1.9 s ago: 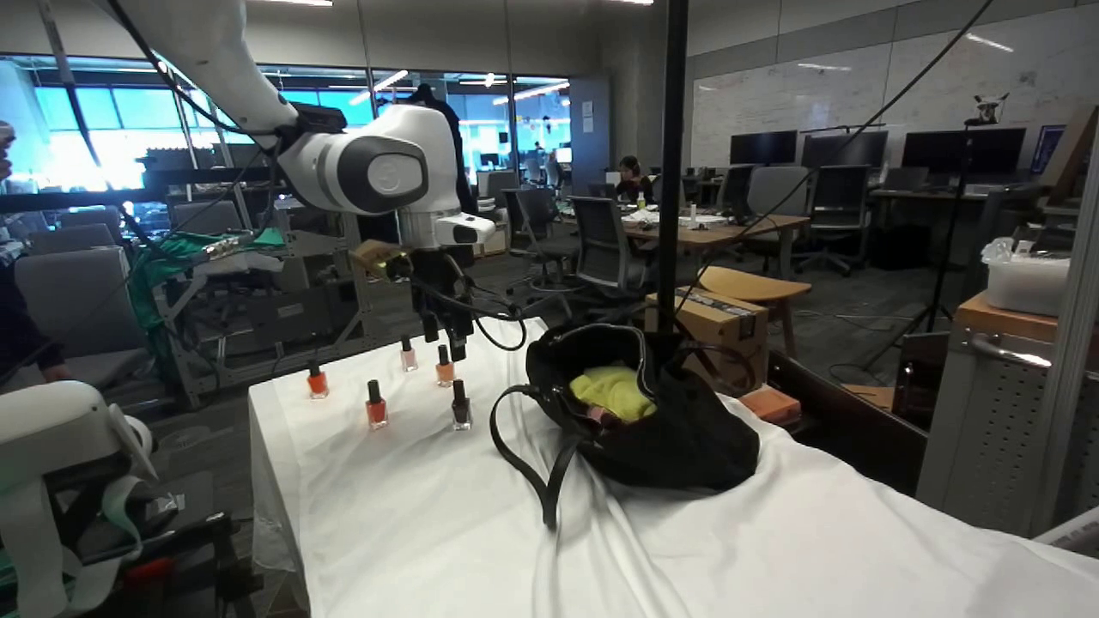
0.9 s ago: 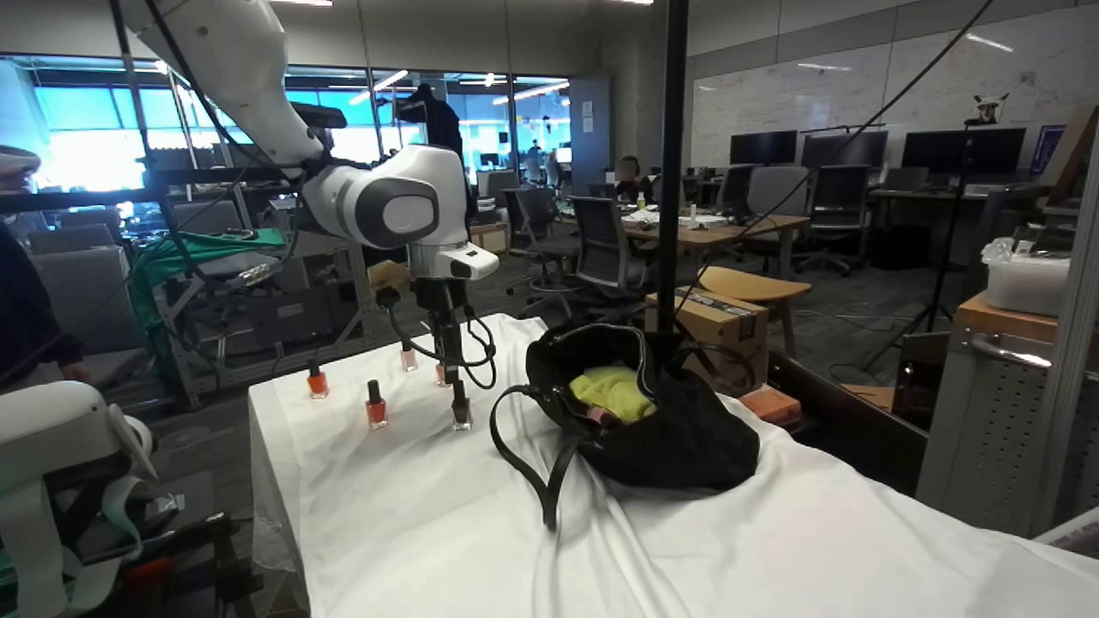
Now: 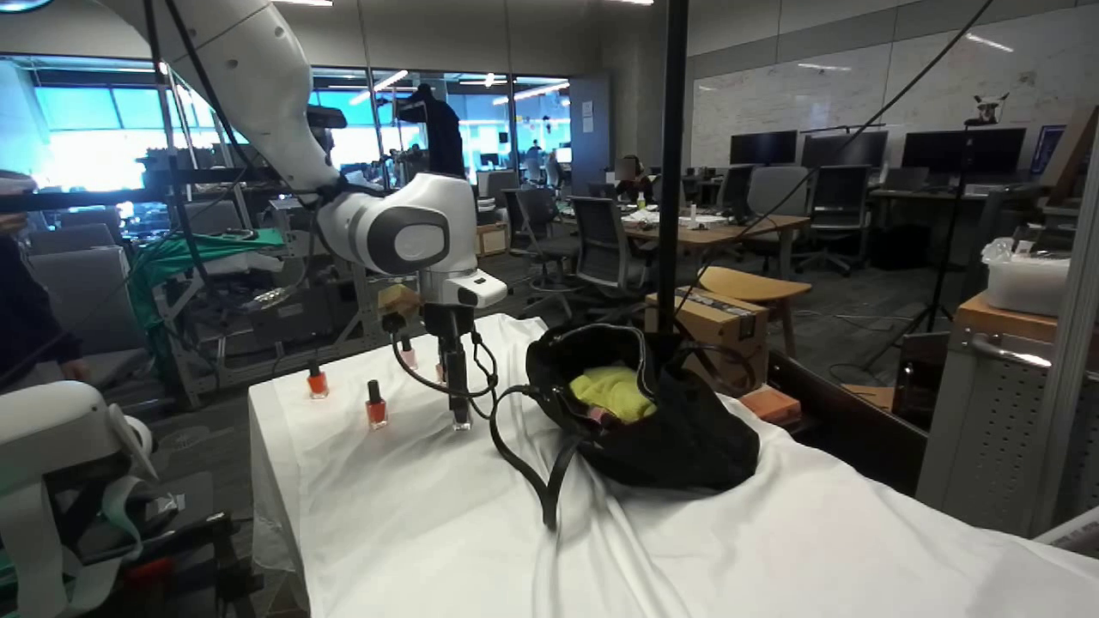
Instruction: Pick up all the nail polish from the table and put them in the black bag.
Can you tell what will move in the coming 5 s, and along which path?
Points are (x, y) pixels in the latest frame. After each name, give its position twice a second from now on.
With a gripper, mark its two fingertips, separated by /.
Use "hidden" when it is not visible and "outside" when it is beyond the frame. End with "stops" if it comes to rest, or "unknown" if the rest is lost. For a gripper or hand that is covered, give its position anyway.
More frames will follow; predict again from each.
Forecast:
dark maroon nail polish bottle: (460, 407) (460, 407) (460, 407) (460, 407) (461, 407) (463, 409) (462, 407) (472, 391) (501, 354) (543, 337) (568, 348)
gripper: (457, 407)/(450, 382) (464, 420)/(456, 394) (471, 428)/(462, 402) (477, 427)/(465, 402) (473, 427)/(463, 405) (470, 426)/(465, 415) (467, 428)/(461, 417) (482, 406)/(474, 399) (517, 367)/(508, 363) (560, 346)/(550, 344) (585, 354)/(574, 351)

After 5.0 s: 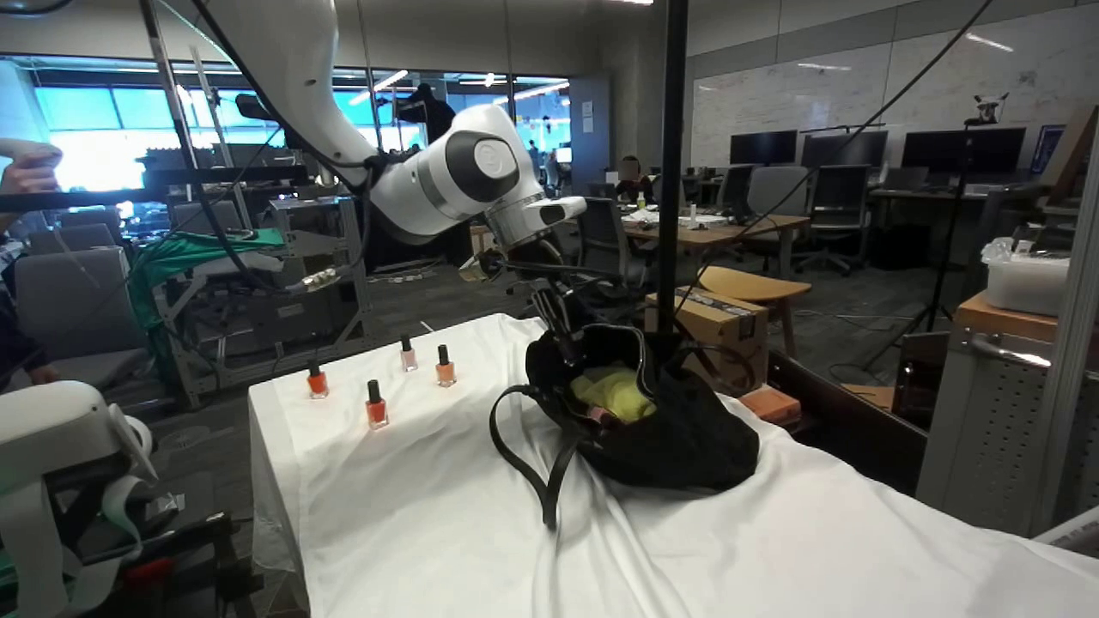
dark maroon nail polish bottle: (568, 348) (575, 368) (581, 387) (587, 405) stops
gripper: (585, 354)/(574, 351) (589, 359)/(571, 353) (581, 358)/(558, 351) (542, 360)/(519, 354) (473, 371)/(448, 363) (415, 383)/(388, 372) (388, 375)/(360, 365) (384, 363)/(356, 353) (398, 386)/(369, 373) (409, 404)/(380, 389) (409, 412)/(380, 397)

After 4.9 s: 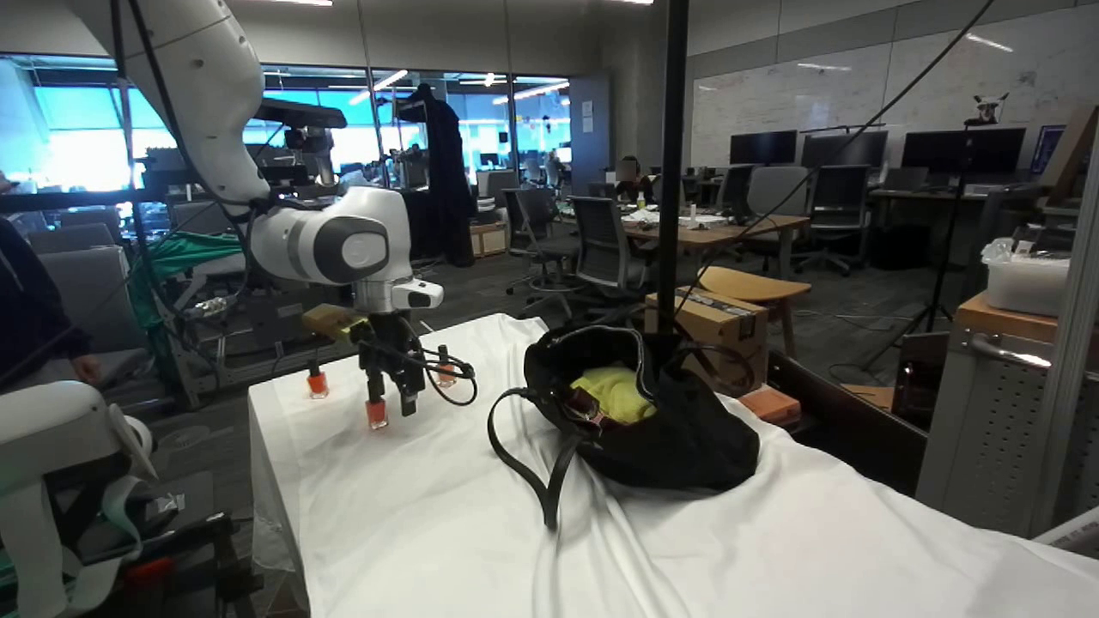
gripper: (409, 412)/(380, 397) (408, 414)/(379, 398) (408, 414)/(379, 398) (406, 411)/(377, 395) (405, 408)/(376, 393) (400, 415)/(371, 399) (399, 422)/(369, 406) (402, 421)/(373, 405) (403, 422)/(375, 406) (396, 426)/(382, 418) (395, 429)/(383, 422)

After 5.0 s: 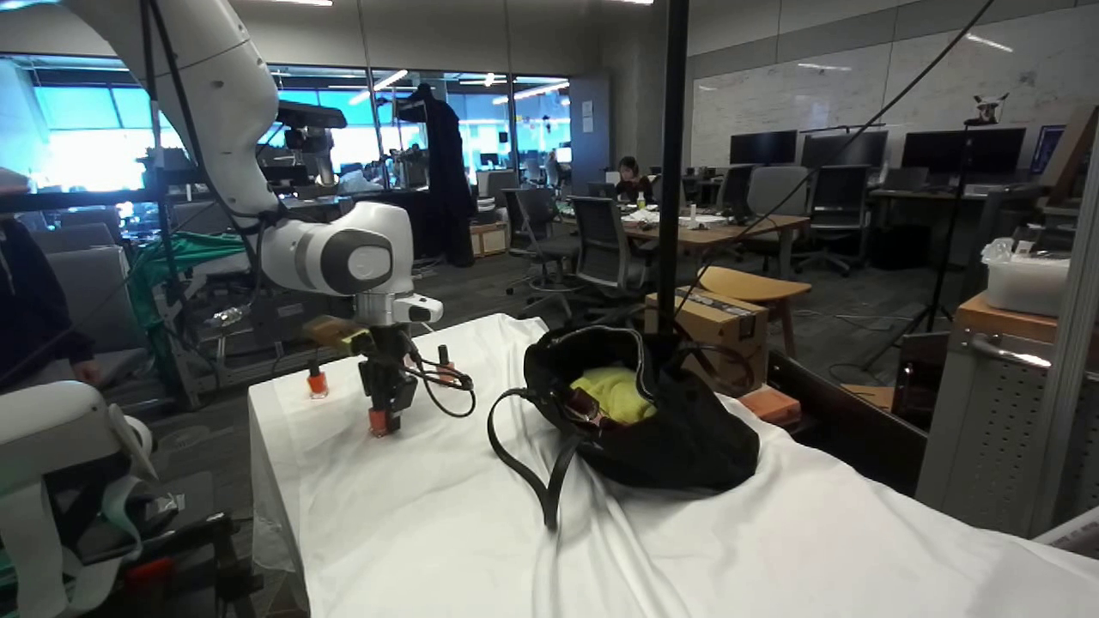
red nail polish bottle: (378, 414) (385, 408) (422, 393) (480, 367) (539, 352) (581, 351) (593, 403) (599, 420) stops
gripper: (395, 429)/(383, 422) (402, 424)/(389, 418) (441, 409)/(427, 405) (503, 383)/(487, 382) (573, 356)/(556, 358) (608, 362)/(591, 363) (622, 370)/(597, 371) (624, 369)/(583, 371) (585, 389)/(543, 389) (516, 391)/(476, 388) (450, 402)/(412, 393)

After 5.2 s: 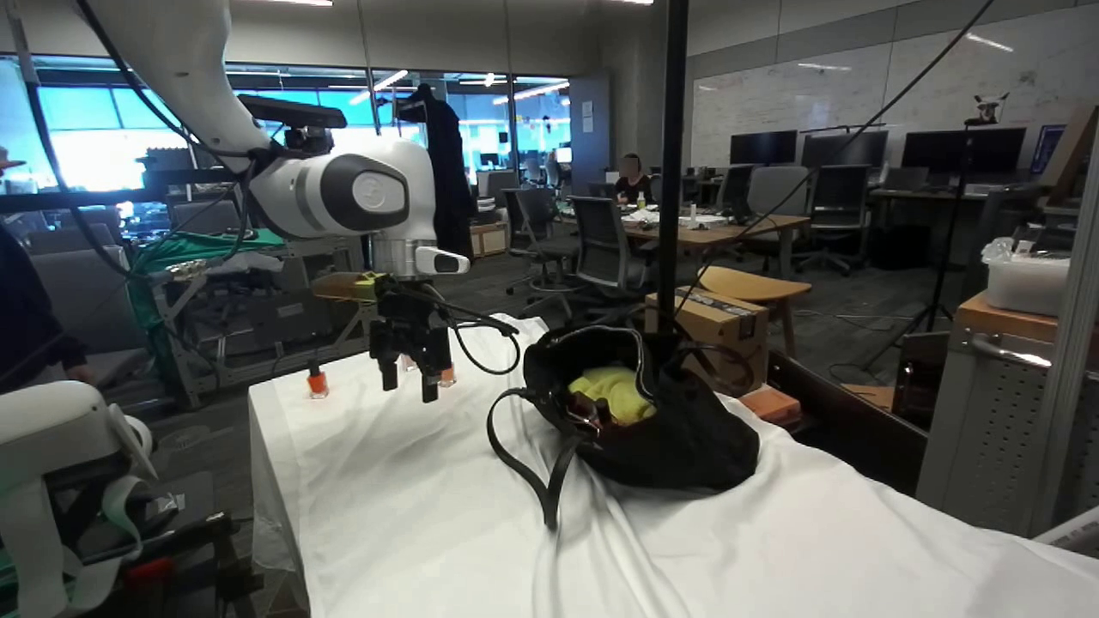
gripper: (430, 400)/(392, 390) (415, 390)/(375, 381) (431, 374)/(392, 367) (449, 365)/(410, 358) (463, 362)/(424, 355) (471, 364)/(434, 357) (476, 372)/(438, 364) (477, 379)/(440, 371) (479, 379)/(442, 371) (471, 381)/(439, 374) (458, 385)/(441, 382)

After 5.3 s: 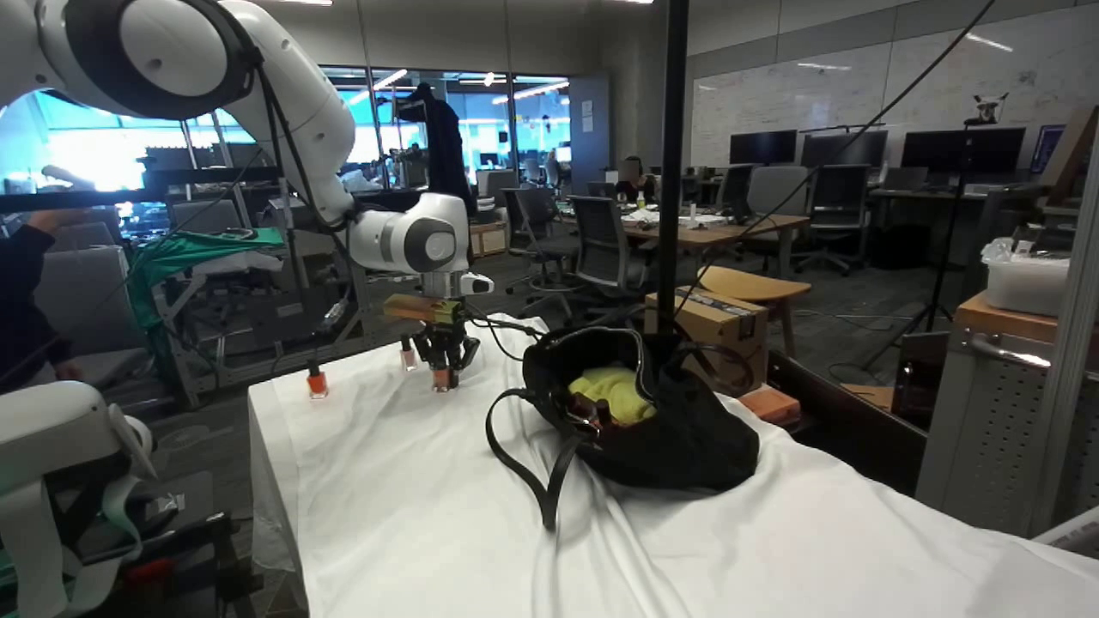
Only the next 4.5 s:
peach nail polish bottle: (440, 373) (447, 369) (459, 363) (498, 344) (537, 330) (568, 343) (591, 393) (611, 409) stops
gripper: (456, 386)/(439, 383) (453, 393)/(434, 391) (474, 380)/(455, 380) (510, 357)/(490, 359) (563, 340)/(542, 342) (593, 344)/(572, 345) (605, 353)/(576, 354) (610, 348)/(564, 350) (582, 357)/(536, 358) (522, 356)/(477, 357)

